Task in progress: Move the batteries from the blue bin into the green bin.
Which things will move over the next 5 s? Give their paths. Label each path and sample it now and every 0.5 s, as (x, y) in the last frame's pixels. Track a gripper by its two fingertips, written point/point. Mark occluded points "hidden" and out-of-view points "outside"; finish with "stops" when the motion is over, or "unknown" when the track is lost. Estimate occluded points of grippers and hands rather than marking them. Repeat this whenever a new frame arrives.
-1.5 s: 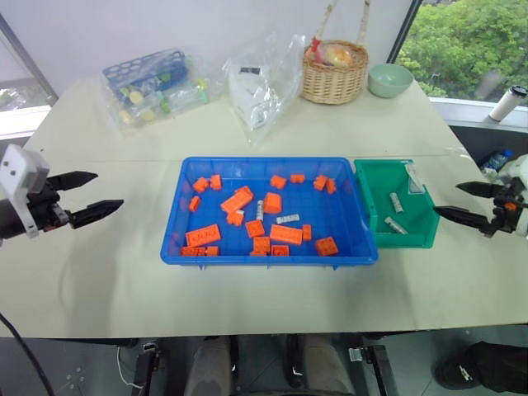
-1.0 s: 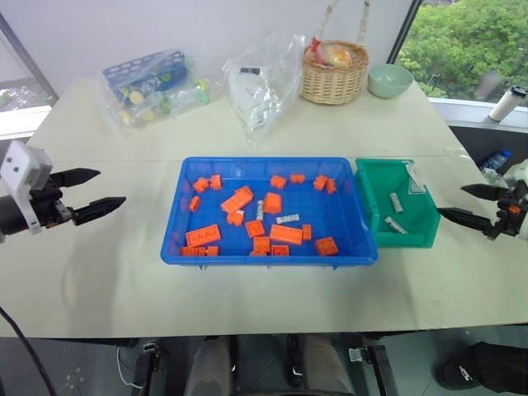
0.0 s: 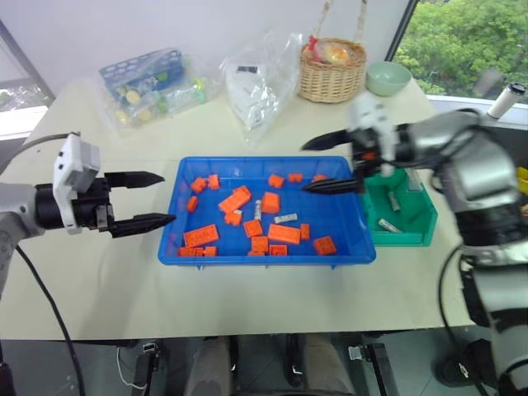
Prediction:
long orange brick: (234, 200) (233, 202) (231, 204) (230, 205) (226, 210) (223, 214) (222, 215) (225, 216) (220, 222) (207, 236) (204, 239)
left gripper: (165, 179)/(177, 217) (161, 181)/(175, 219) (156, 183)/(173, 220) (153, 184)/(171, 220) (162, 184)/(177, 221) (170, 183)/(184, 221) (172, 183)/(185, 221) (173, 182)/(186, 220) (176, 180)/(188, 218) (178, 181)/(189, 219) (180, 180)/(192, 219)
right gripper: (300, 148)/(301, 188) (274, 166)/(275, 197) (248, 183)/(248, 205) (232, 193)/(232, 211) (230, 195)/(227, 215) (229, 196)/(222, 219) (229, 203)/(222, 225) (228, 209)/(224, 224) (226, 206)/(222, 222) (221, 197)/(213, 219) (222, 198)/(214, 220)

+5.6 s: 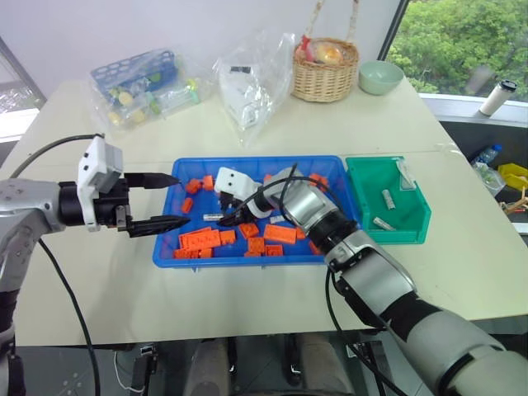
gray battery: (214, 217) (226, 212) (365, 166) hidden hidden (389, 213) (389, 213) (391, 213) (391, 209) (392, 208) hidden
gray battery: hidden hidden (257, 210) (257, 210) (258, 210) (257, 209) (273, 191) (308, 154) hidden (397, 201) hidden
left gripper: (181, 181)/(191, 219) (184, 183)/(193, 223) (206, 171)/(216, 210) (206, 172)/(215, 211) (203, 174)/(213, 214) (202, 175)/(212, 214) (205, 175)/(214, 214) (212, 175)/(220, 215) (223, 174)/(229, 214) (220, 176)/(228, 216) (212, 177)/(222, 217)
right gripper: (222, 207)/(216, 224) (232, 210)/(230, 215) (368, 168)/(365, 172) (340, 182)/(332, 190) (285, 192)/(272, 204) (260, 201)/(246, 214) (275, 188)/(266, 197) (326, 160)/(318, 166) (376, 180)/(357, 195) (285, 173)/(285, 202) (281, 191)/(287, 218)

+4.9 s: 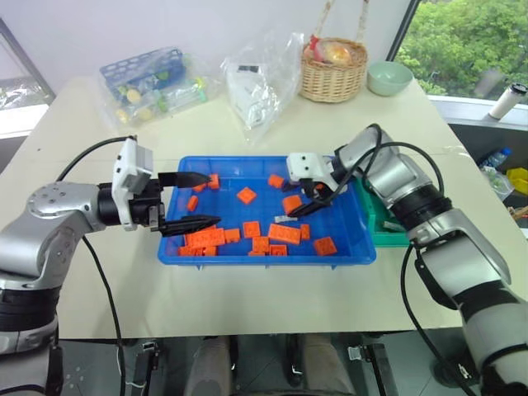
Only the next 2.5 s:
gray battery: (285, 219) (285, 222) (291, 217) (317, 209) (374, 197) (382, 212)
square orange brick: (292, 205) (294, 208) hidden hidden (334, 200) (335, 200)
left gripper: (212, 179)/(222, 219) (211, 169)/(222, 209) (212, 166)/(223, 206) (214, 166)/(224, 206) (219, 170)/(227, 209) (222, 170)/(229, 209)
right gripper: (281, 189)/(287, 216) (279, 201)/(286, 226) (284, 207)/(286, 221) (307, 201)/(307, 210) (361, 181)/(357, 188) (394, 170)/(376, 184)

